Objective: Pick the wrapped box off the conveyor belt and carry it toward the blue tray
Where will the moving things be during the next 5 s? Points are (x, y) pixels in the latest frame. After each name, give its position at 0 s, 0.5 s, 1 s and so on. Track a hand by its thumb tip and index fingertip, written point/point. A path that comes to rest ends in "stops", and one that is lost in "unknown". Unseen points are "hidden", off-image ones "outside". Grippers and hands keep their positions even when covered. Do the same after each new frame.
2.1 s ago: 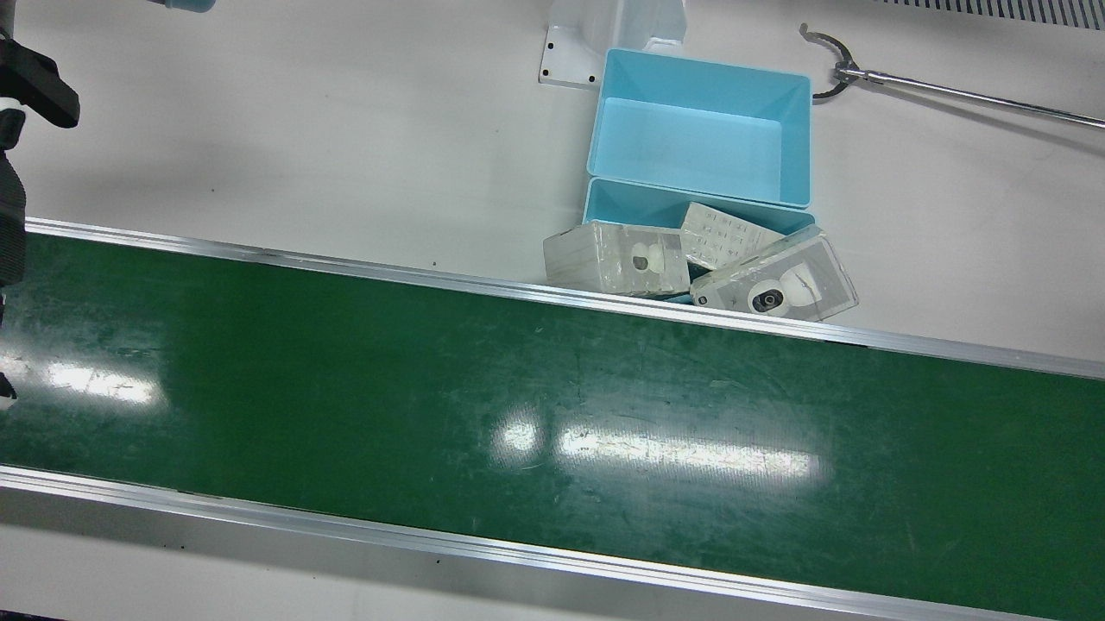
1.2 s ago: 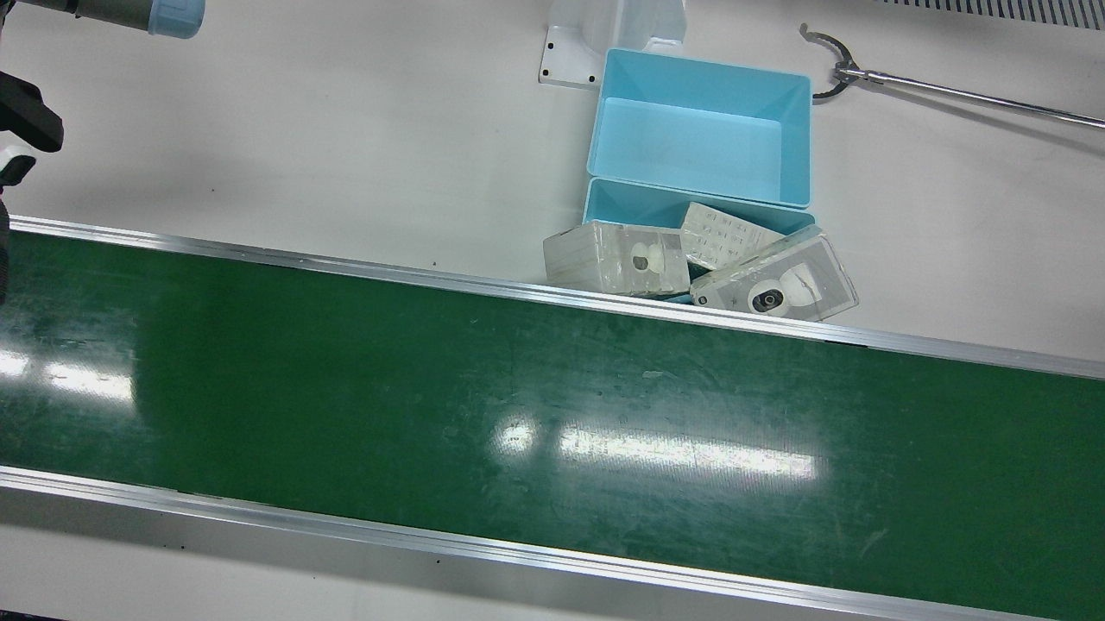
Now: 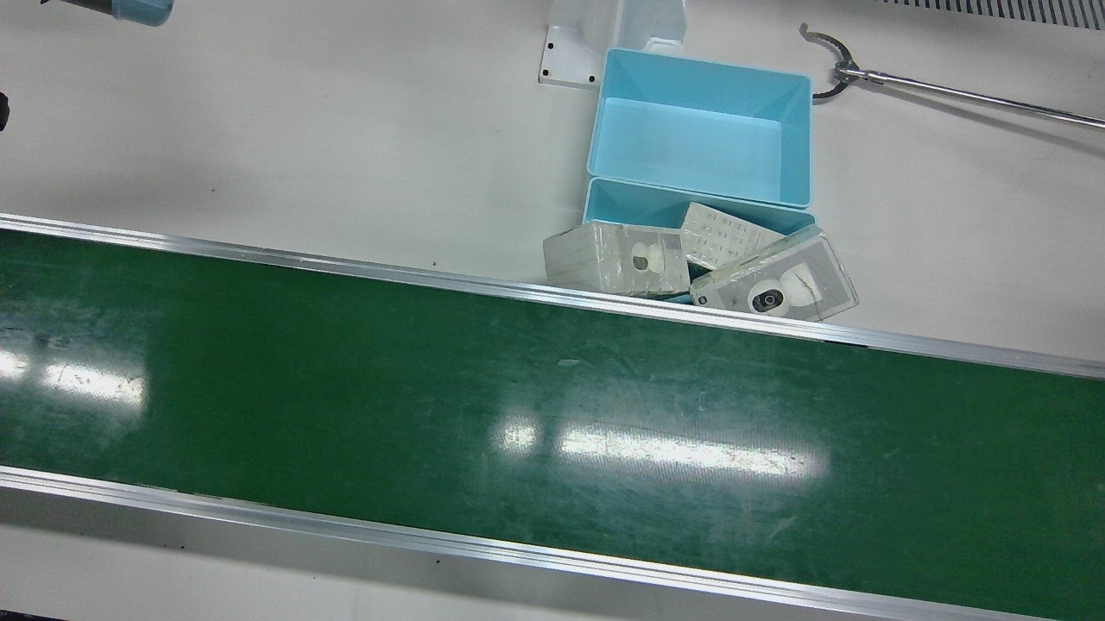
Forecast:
white plastic-wrapped box: hidden hidden hidden (1094, 481) (1081, 473) (1064, 464) (1041, 458) (1014, 452) (981, 446) (939, 440) (896, 434)
five-fingered robot hand: outside outside outside outside outside (318, 221)/(230, 438) (255, 205)/(172, 426) (144, 177)/(68, 403) (91, 163)/(23, 392) (151, 174)/(91, 405) (210, 186)/(158, 417)

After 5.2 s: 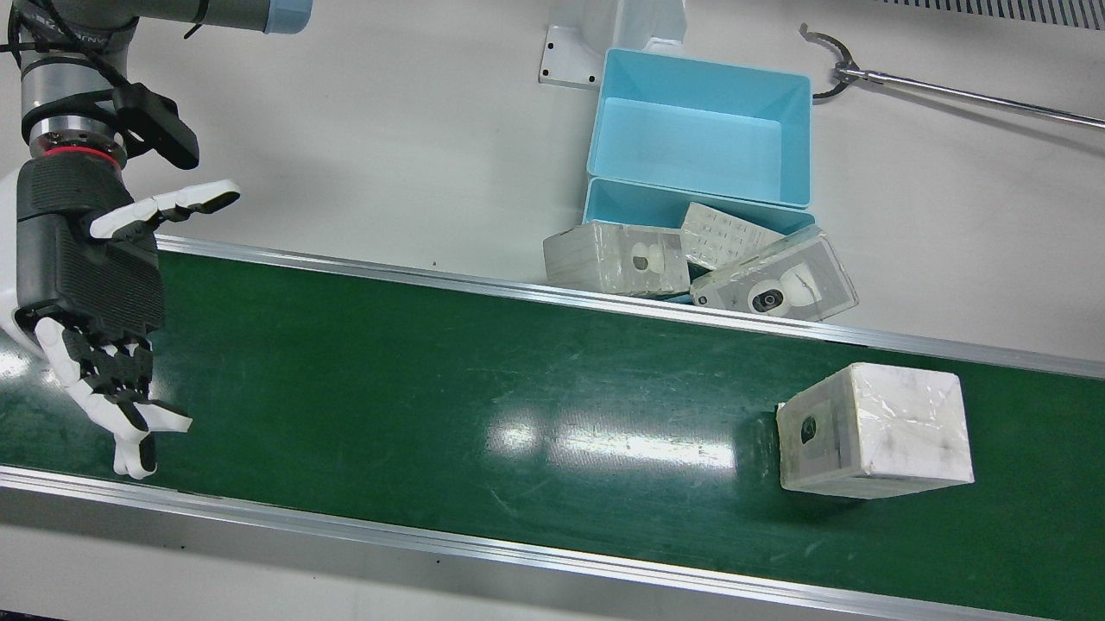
white plastic-wrapped box: (875, 431) (831, 425) (787, 419) (743, 412) (699, 406) (654, 400) (609, 394) (562, 387) (516, 381) (479, 376) (446, 372)
five-fingered robot hand: (238, 191)/(190, 423) (283, 205)/(243, 426) (329, 219)/(296, 429) (374, 233)/(349, 433) (368, 241)/(327, 452) (361, 250)/(303, 472) (362, 254)/(304, 477) (365, 256)/(314, 477) (369, 258)/(324, 478) (385, 274)/(361, 462) (406, 294)/(407, 442)

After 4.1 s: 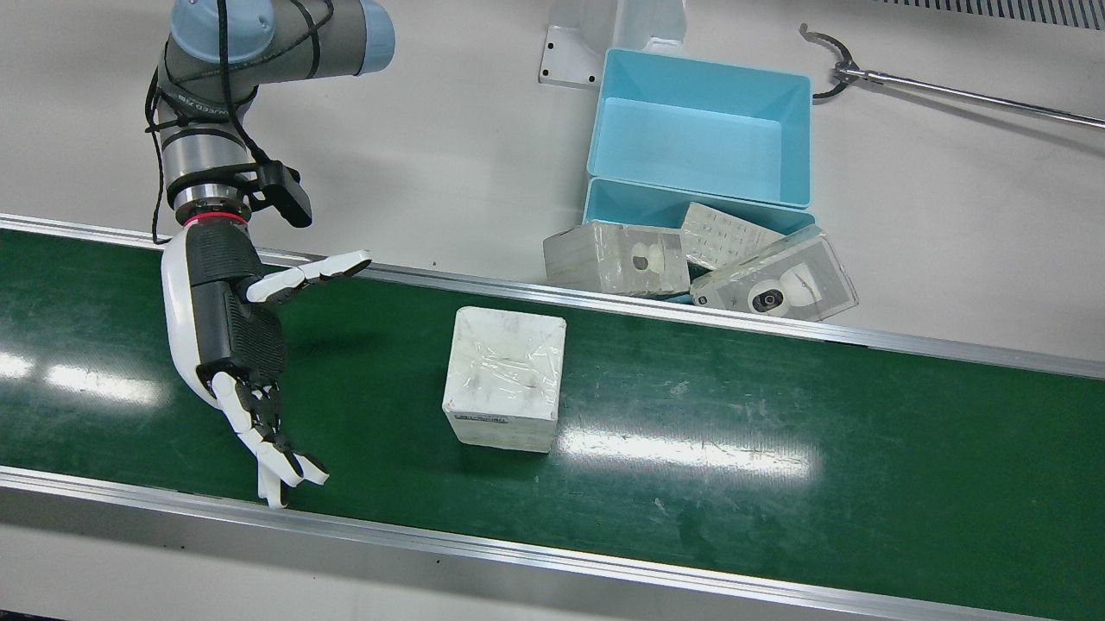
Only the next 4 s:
white plastic-wrapped box: (504, 379) (471, 375) (437, 371) (429, 342) (457, 284) (577, 173) (657, 163) (723, 186) (767, 200)
five-fingered robot hand: (370, 259)/(326, 478) (390, 279)/(373, 457) (411, 299)/(419, 436) (436, 282)/(439, 401) (475, 226)/(458, 346) (567, 109)/(571, 250) (617, 74)/(625, 232) (654, 65)/(662, 237) (679, 59)/(685, 240)

